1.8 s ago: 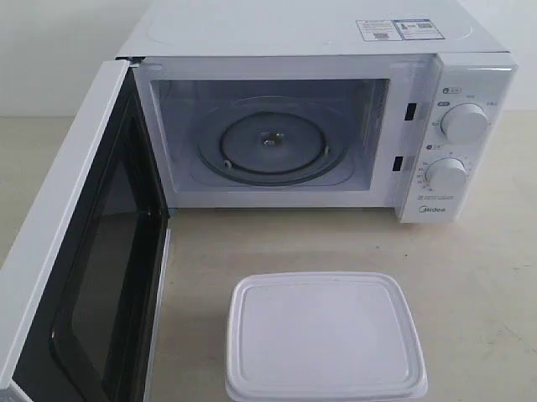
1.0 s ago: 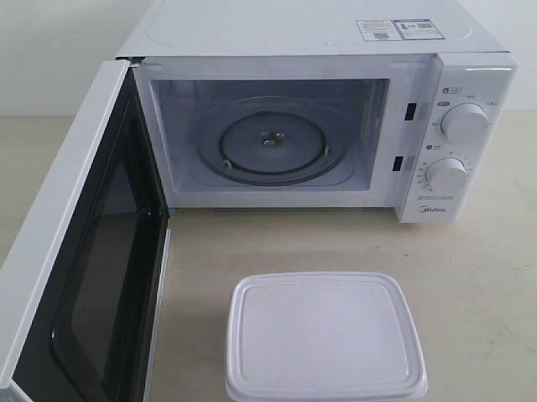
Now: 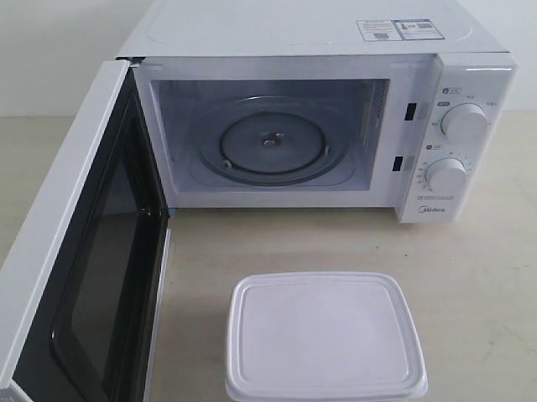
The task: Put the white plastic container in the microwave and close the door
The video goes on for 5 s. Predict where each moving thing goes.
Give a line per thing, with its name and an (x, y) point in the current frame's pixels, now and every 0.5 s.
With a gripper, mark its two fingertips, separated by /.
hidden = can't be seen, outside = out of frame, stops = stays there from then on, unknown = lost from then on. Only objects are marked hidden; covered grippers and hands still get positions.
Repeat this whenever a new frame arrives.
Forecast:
white plastic container: (325, 338) (325, 338) (325, 338) (325, 338) (323, 333) (321, 327) (322, 326) (326, 311) (329, 301) (329, 301) (323, 298)
robot's right gripper: outside outside (381, 347)/(381, 347) outside (365, 366)/(393, 394) (366, 315)/(390, 343) (343, 361)/(365, 395) (391, 250)/(407, 278) (382, 294)/(404, 320) (396, 298)/(418, 326) (363, 292)/(385, 318)

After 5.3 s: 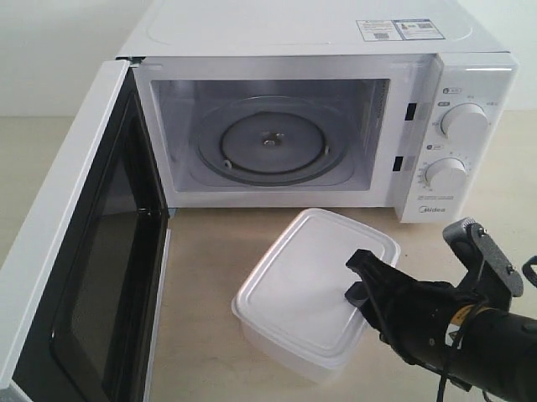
white plastic container: (315, 294) (299, 285) (285, 258) (277, 235) (266, 214) (251, 203) (243, 189) (241, 168) (252, 143) (266, 131) (265, 134)
robot's right gripper: (352, 294)/(370, 314) (354, 293)/(358, 297) (351, 248)/(353, 251) (344, 227)/(346, 230) (339, 228)/(341, 231) (305, 221)/(306, 224) (300, 198)/(301, 201) (279, 178)/(281, 181) (278, 160)/(279, 163) (285, 137)/(286, 140) (286, 132)/(287, 135)

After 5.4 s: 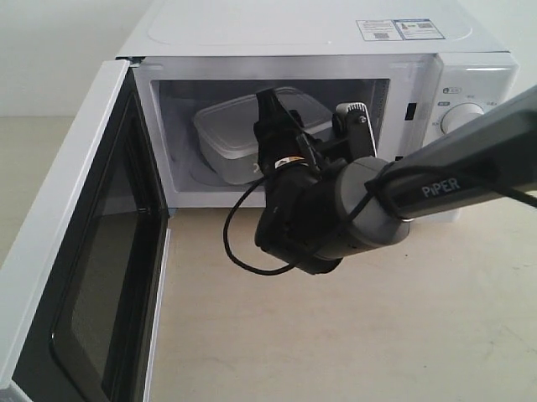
white plastic container: (264, 136) (264, 136) (264, 136) (262, 123) stops
robot's right gripper: (277, 115)/(288, 147) (267, 180)/(282, 184) (256, 174)/(257, 174) (250, 138)/(251, 138) (249, 147)/(250, 147) (268, 217)/(269, 217) (265, 229)/(267, 228) outside outside outside outside

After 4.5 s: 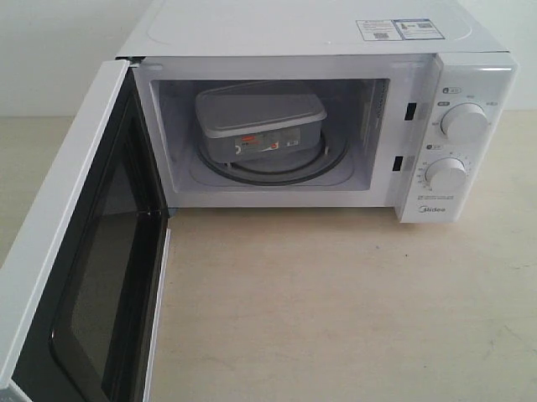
microwave door: (91, 247) (91, 247) (91, 247) (91, 247) (91, 247) (91, 247) (91, 247) (91, 247) (117, 247) (185, 247) (258, 205)
robot's left gripper: outside outside outside outside outside outside outside outside outside (115, 207)/(116, 210) (188, 139)/(190, 141)

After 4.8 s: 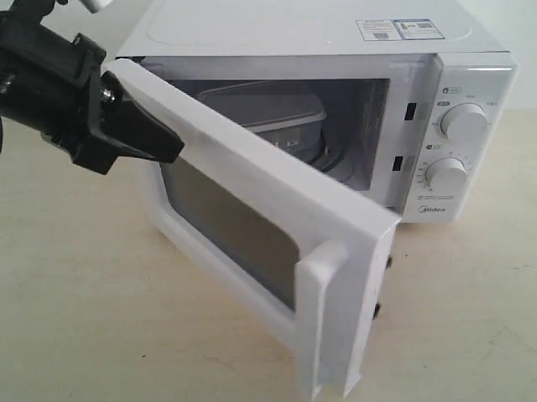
microwave door: (252, 216) (268, 188) (285, 160) (286, 162) (286, 164) (286, 166) (286, 166) (286, 166) (283, 157) (280, 148) (278, 144)
robot's left gripper: (186, 149)/(188, 151) (188, 134)/(190, 136) (184, 101)/(187, 104) (193, 100)/(195, 102) (202, 112)/(204, 114) (199, 104)/(201, 106) (198, 103)/(200, 105) (199, 107)/(201, 109) (199, 108)/(202, 110) (200, 110)/(202, 112) (201, 118)/(203, 120)
robot's right gripper: outside outside outside outside outside outside (453, 63)/(454, 64) (344, 104)/(345, 104) (368, 92)/(369, 93) (374, 87)/(374, 87) (373, 97)/(373, 97)

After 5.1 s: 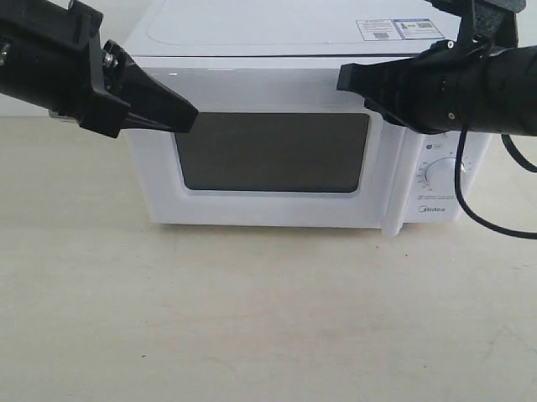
robot's left gripper: (201, 118)/(203, 120) (201, 118)/(203, 120) (194, 114)/(196, 116) (136, 70)/(139, 71) (38, 178)/(39, 181) outside outside outside outside outside outside
robot's right gripper: (376, 94)/(376, 94) (387, 76)/(387, 76) (399, 37)/(399, 37) (493, 74)/(493, 74) outside stops

